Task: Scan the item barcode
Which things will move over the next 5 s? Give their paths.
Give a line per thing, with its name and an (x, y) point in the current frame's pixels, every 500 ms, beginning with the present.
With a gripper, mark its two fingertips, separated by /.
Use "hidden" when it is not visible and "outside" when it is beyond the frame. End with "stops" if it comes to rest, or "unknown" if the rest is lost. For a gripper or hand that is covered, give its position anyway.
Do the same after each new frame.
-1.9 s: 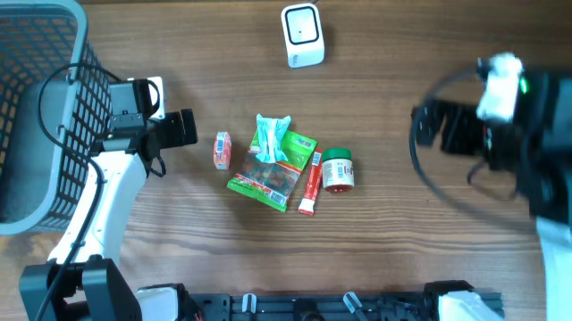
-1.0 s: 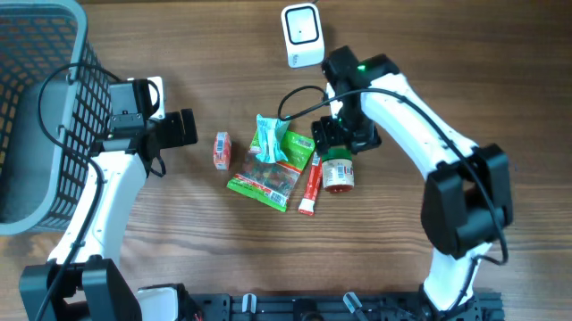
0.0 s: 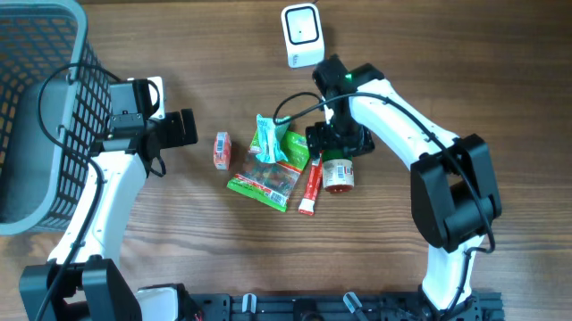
green-lidded jar: (338, 169) (339, 171) (340, 171) (345, 159) (350, 142) (351, 146) stops
robot's right gripper: (315, 159)/(351, 155) (318, 161)/(348, 157) (322, 160)/(352, 156) (328, 158)/(355, 154) (344, 109)/(376, 106) (339, 128)/(368, 125) (338, 121)/(383, 113) (338, 114)/(386, 106) (338, 124)/(373, 120) (336, 134)/(369, 131) (334, 138)/(372, 136)

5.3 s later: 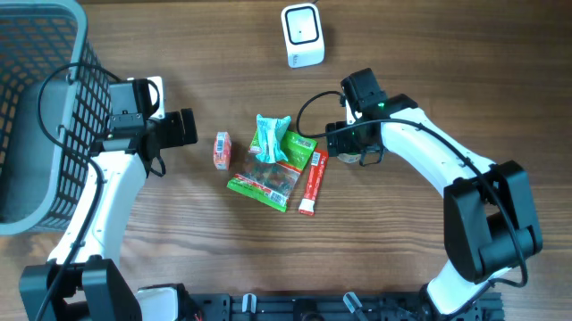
green-lidded jar: (351, 147) (351, 147) (355, 91) (334, 37) (314, 21) (305, 15) (313, 12) (333, 11) (399, 73) (427, 128) (429, 127)
robot's right gripper: (331, 145)/(364, 142) (336, 145)/(362, 143) (342, 97)/(373, 94) (322, 39)/(354, 34) (288, 9)/(314, 2) outside outside outside (403, 120)/(430, 124) (408, 127)/(446, 134) (418, 100)/(462, 106)

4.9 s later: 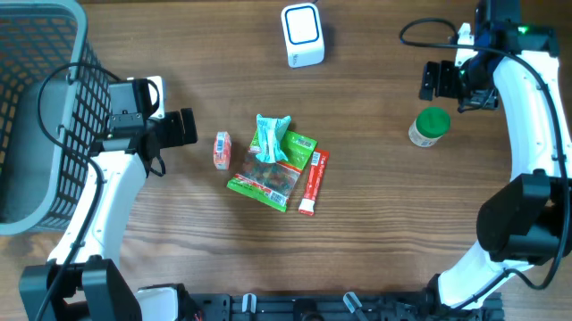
green-lidded jar: (429, 127) (428, 128) (439, 148) (442, 152) (442, 152) (442, 152) hidden hidden (442, 152) stops
light teal packet: (272, 138) (272, 138) (272, 138) (272, 138) (272, 139) (273, 140) (286, 142) (285, 142) (301, 143) (340, 145) (350, 148)
robot's right gripper: (420, 96)/(463, 102) (412, 123)/(443, 127) (421, 147)/(463, 157) (379, 80)/(416, 88) (260, 122)/(293, 120) (270, 132)/(282, 133) (328, 113)/(328, 113) (278, 133)/(300, 125) (290, 145)/(292, 144) (348, 136)/(350, 136) (345, 141)/(358, 140)

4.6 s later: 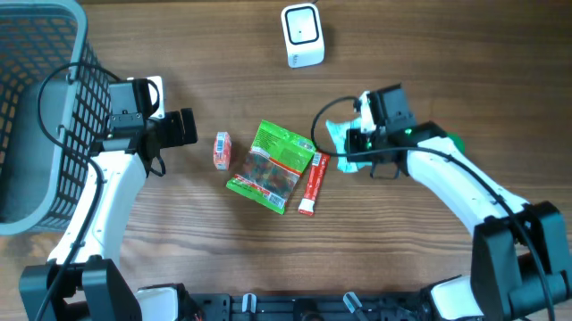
light teal packet: (348, 145) (351, 149) (354, 152) (353, 154) (352, 156) (347, 157) stops
robot's right gripper: (348, 146)/(351, 146) (352, 144)/(353, 144) (356, 154)/(356, 154) (356, 144)/(357, 144) (366, 167)/(367, 167) (354, 150)/(354, 150) (335, 167)/(338, 167) (337, 169)/(337, 169) (338, 159)/(338, 159) (336, 175)/(336, 175) (324, 173)/(339, 176)

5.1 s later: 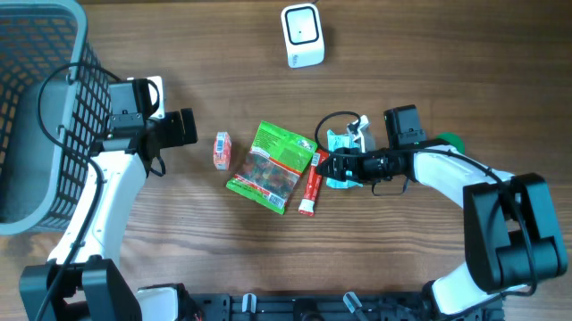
light teal packet: (344, 159) (349, 159) (347, 160) (345, 159) (346, 159) (344, 158) (345, 157) (345, 157) (346, 157) (350, 154) (360, 155)
robot's right gripper: (319, 172)/(339, 175) (341, 164)/(343, 165) (340, 176)/(340, 176) (323, 174)/(341, 176) (334, 169)/(334, 169) (324, 177)/(329, 177) (335, 155)/(338, 155) (340, 176)/(342, 176) (341, 140)/(358, 136) (350, 149)/(354, 148) (369, 130)/(372, 129)

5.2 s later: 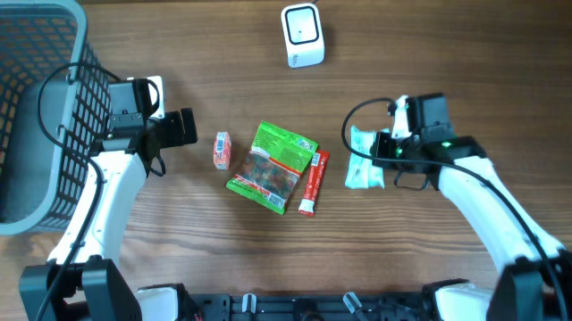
light teal packet: (366, 157) (364, 175) (364, 175) (364, 175) (361, 175) (359, 174) (360, 171) (361, 169) (361, 167) (363, 163) (365, 162)
robot's right gripper: (373, 151)/(375, 152) (377, 163)/(383, 165) (366, 182)/(372, 181) (365, 183)/(375, 183) (356, 185)/(382, 183) (351, 189)/(367, 188) (363, 194)/(379, 193) (356, 185)/(368, 185) (357, 183)/(368, 183) (358, 179)/(370, 180) (355, 185)/(381, 184)

